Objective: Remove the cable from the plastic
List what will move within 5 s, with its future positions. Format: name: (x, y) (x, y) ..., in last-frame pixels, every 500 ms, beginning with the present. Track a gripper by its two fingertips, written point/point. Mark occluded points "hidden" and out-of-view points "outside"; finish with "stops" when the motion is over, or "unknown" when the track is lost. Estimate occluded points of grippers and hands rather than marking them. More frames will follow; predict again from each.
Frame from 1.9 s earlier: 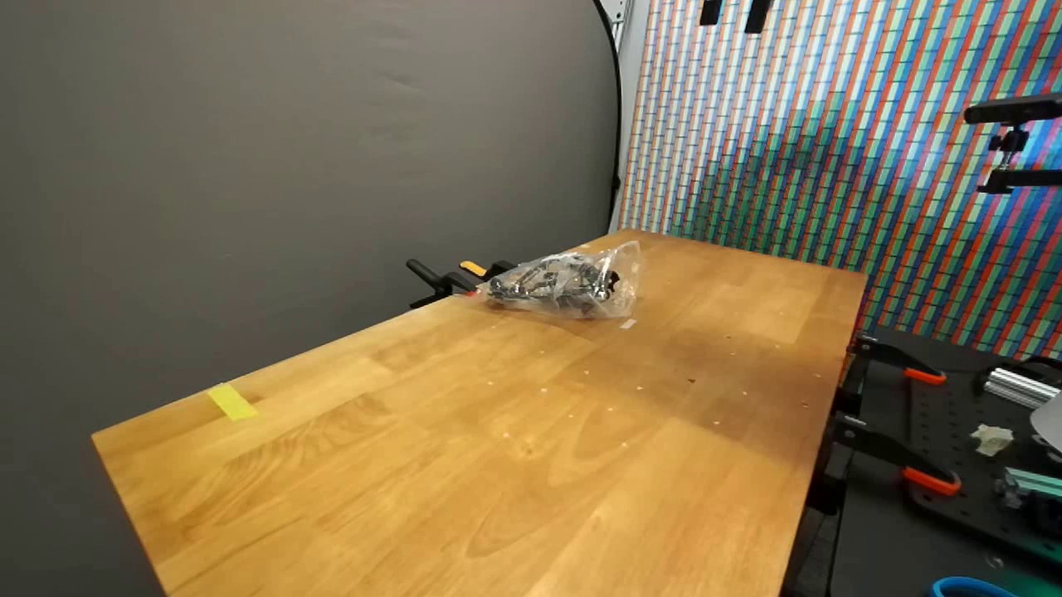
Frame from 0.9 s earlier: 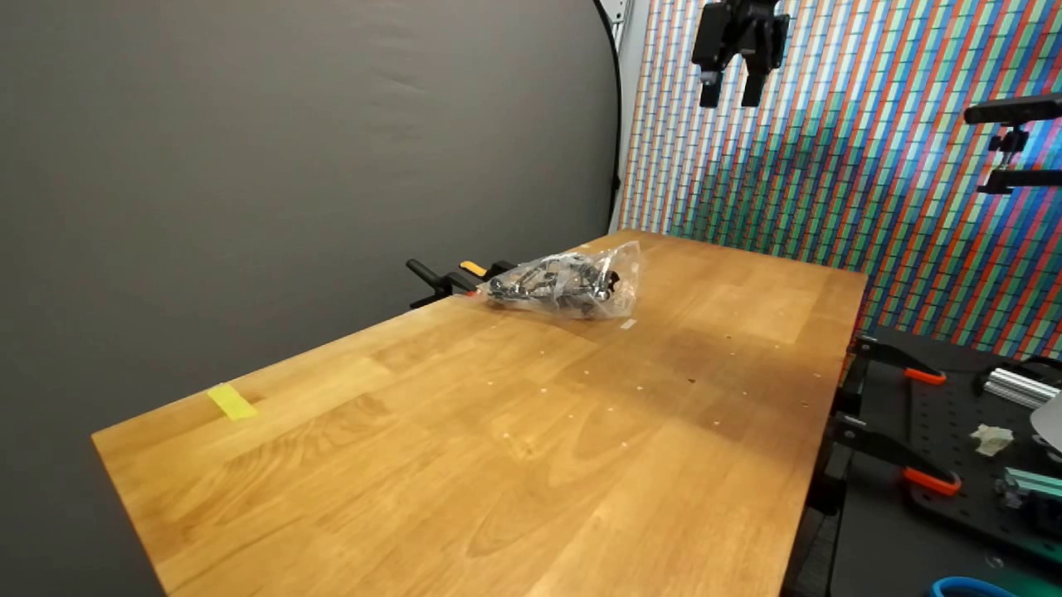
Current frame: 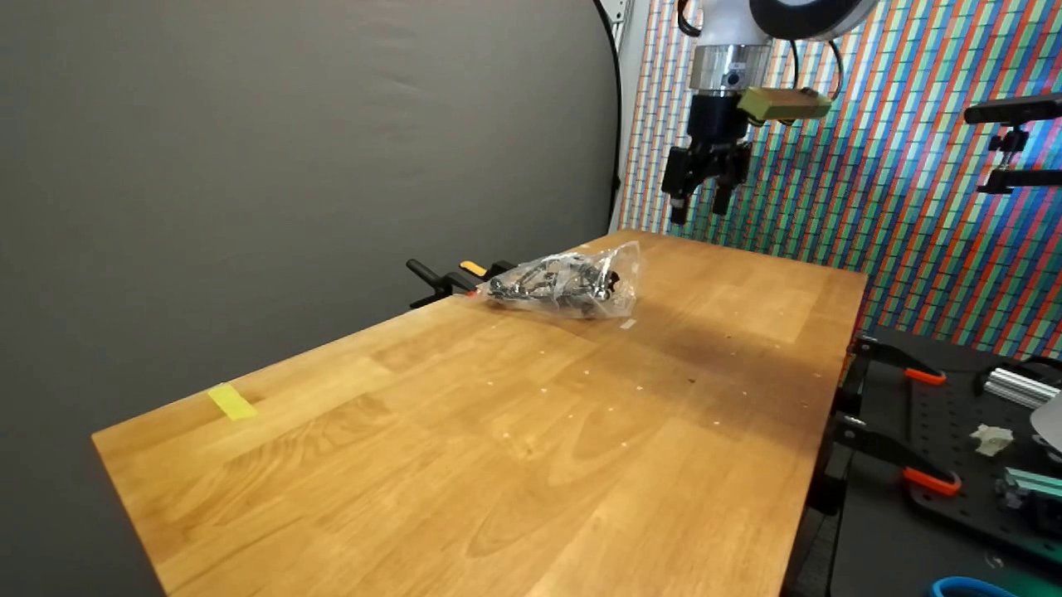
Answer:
black cable harness: (561, 284) (561, 284) (561, 284) (561, 284) (560, 284) (558, 284) (558, 284) (559, 284) (561, 284) (569, 282) (596, 278)
gripper: (717, 214)/(679, 224) (694, 247)/(659, 258) (674, 269)/(636, 278) (649, 273)/(609, 277) (632, 279)/(590, 277) (628, 282)/(584, 279) (618, 284)/(576, 280) (601, 284)/(584, 282) (596, 284)/(590, 283) (603, 284)/(598, 284) (655, 286)/(650, 287)

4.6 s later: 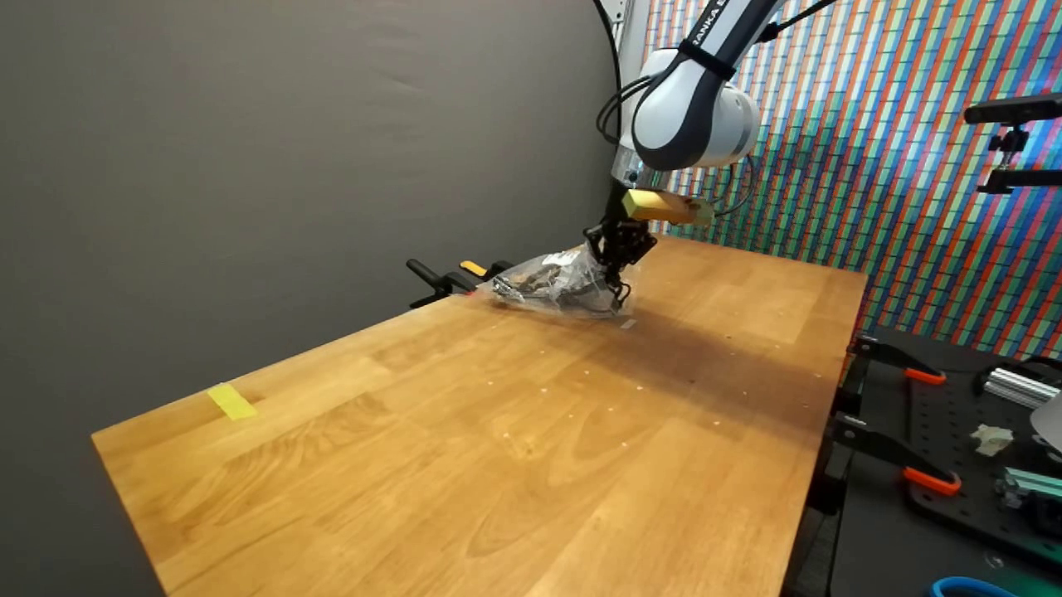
black cable harness: (571, 282) (602, 277) (629, 270) (653, 261) (680, 242) (691, 222) (685, 201) (678, 180) (642, 186) (605, 193) (577, 199)
clear plastic bag: (563, 284) (564, 280) (568, 277) (571, 274) (568, 287) (568, 290) (565, 295) (563, 300) (560, 302) stops
gripper: (609, 284)/(604, 284) (665, 285)/(660, 286) (708, 273)/(703, 275) (748, 241)/(742, 244) (788, 207)/(782, 211) (796, 170)/(790, 173) (806, 118)/(802, 117) (779, 65)/(776, 58) outside outside (607, 50)/(599, 46)

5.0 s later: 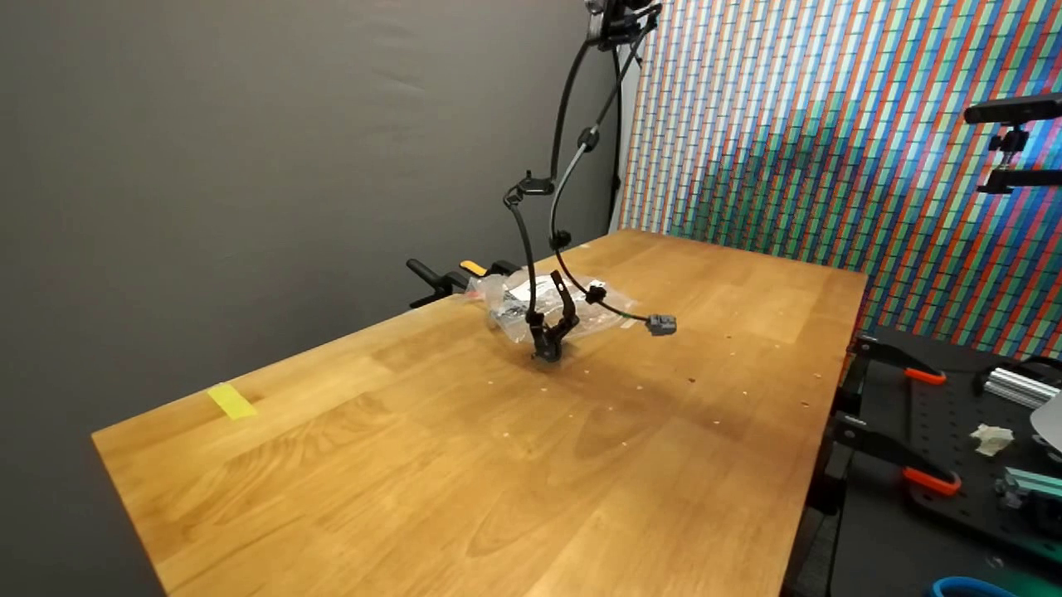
black cable harness: (577, 199) (604, 223) (659, 270) (664, 278) (666, 295) (669, 312) (670, 322) stops
gripper: (607, 50)/(599, 46) (670, 92)/(662, 92) (735, 180)/(729, 182) (759, 204)/(748, 207) (759, 186)/(719, 193) (696, 161)/(643, 150) (661, 200)/(609, 183) (652, 245)/(597, 232) (658, 274)/(599, 264) (663, 297)/(606, 290) (645, 306)/(612, 302)

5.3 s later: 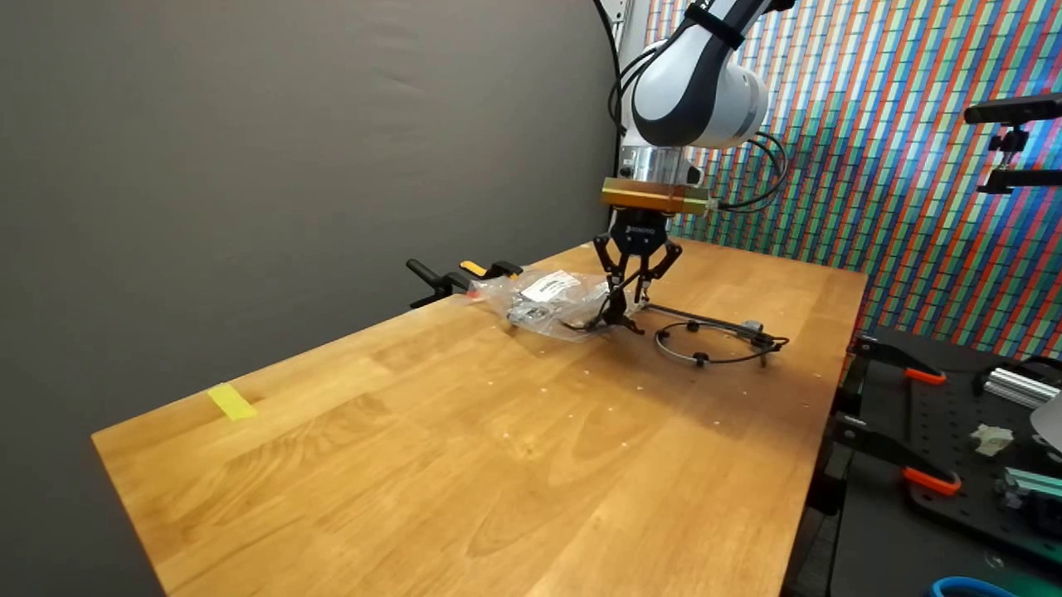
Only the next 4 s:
black cable harness: (669, 322) (670, 310) (671, 298) (673, 287) (697, 287) (707, 286) (688, 297) (660, 333) (645, 348)
clear plastic bag: (556, 303) (559, 297) (563, 290) (566, 284) (570, 295) (573, 300) stops
gripper: (637, 302)/(620, 300) (618, 293)/(615, 292) (659, 280)/(656, 280) (685, 239)/(682, 239) (722, 225)/(719, 225) (713, 215)/(711, 215) (689, 224)/(686, 223) (640, 300)/(638, 300) (607, 284)/(579, 285)

